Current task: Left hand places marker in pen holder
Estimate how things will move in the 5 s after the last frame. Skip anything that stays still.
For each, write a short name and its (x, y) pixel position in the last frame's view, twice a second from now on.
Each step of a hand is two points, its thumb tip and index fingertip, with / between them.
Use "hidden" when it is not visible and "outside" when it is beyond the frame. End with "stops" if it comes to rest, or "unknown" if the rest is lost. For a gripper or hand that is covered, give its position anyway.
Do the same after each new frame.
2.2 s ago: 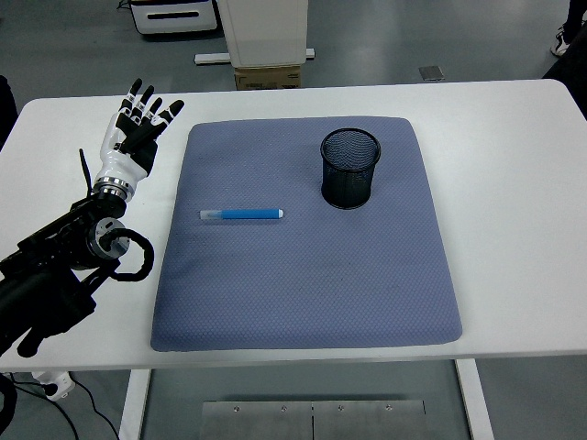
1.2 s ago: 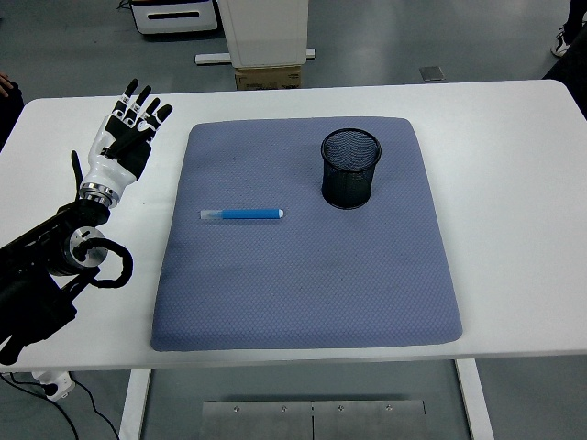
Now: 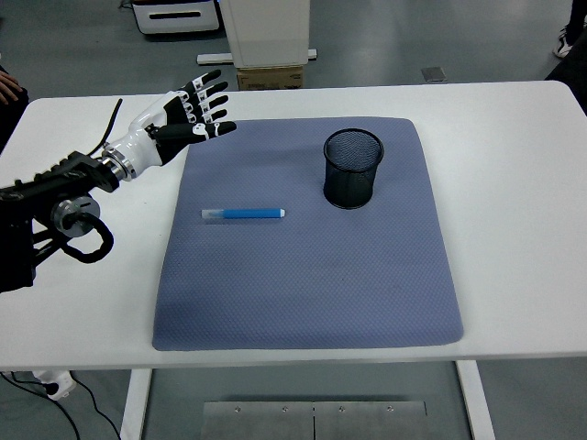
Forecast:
black and white robot left hand: (235, 126)/(219, 72) (242, 160)/(241, 95) (249, 206)/(274, 139) (240, 216)/(280, 151) (234, 228)/(281, 168) (226, 239)/(277, 183) (224, 244)/(277, 191) (224, 245)/(277, 196) (230, 243)/(276, 206) (236, 240)/(272, 215) (239, 237)/(266, 222)

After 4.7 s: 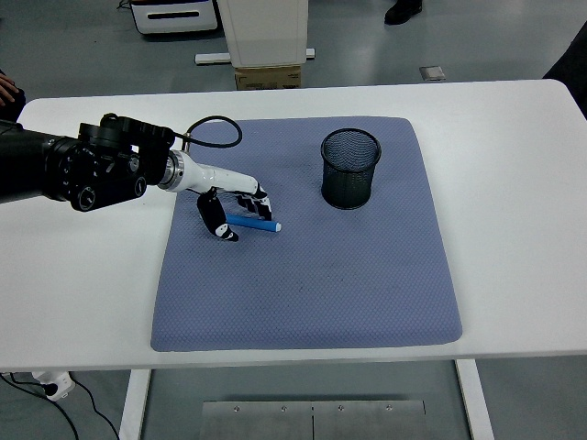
blue marker: (240, 221) (238, 225) (238, 223) (239, 221) (243, 220) (245, 217) (244, 212) (245, 214) (245, 214) (245, 209) (249, 201)
black and white robot left hand: (238, 239)/(270, 219) (240, 236)/(264, 224) (241, 232)/(263, 223) (241, 230)/(263, 221) (244, 229)/(261, 224) (244, 225)/(258, 223) (245, 223)/(260, 217) (240, 230)/(266, 217) (242, 226)/(261, 221) (243, 219)/(259, 216) (249, 209)/(263, 207)

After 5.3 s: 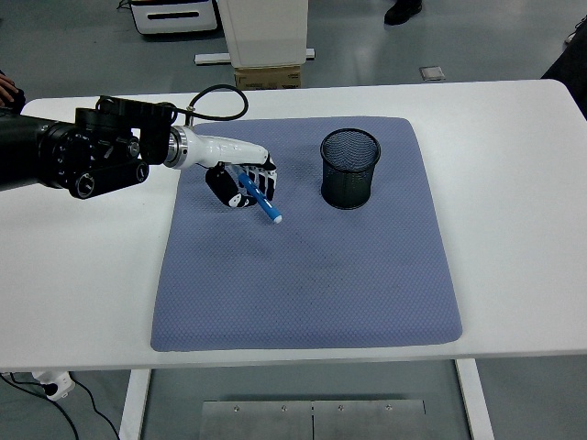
blue marker: (255, 192) (272, 167) (297, 153) (337, 147) (366, 142) (372, 137) (377, 124) (367, 138) (352, 162) stops
black and white robot left hand: (256, 201)/(270, 200) (271, 176)/(286, 173) (295, 162)/(311, 158) (333, 157)/(352, 150) (358, 152)/(384, 143) (368, 149)/(391, 133) (375, 137)/(394, 116) (388, 116)/(395, 78) (366, 85)/(349, 23) (295, 74)/(256, 15) (230, 83)/(179, 47)

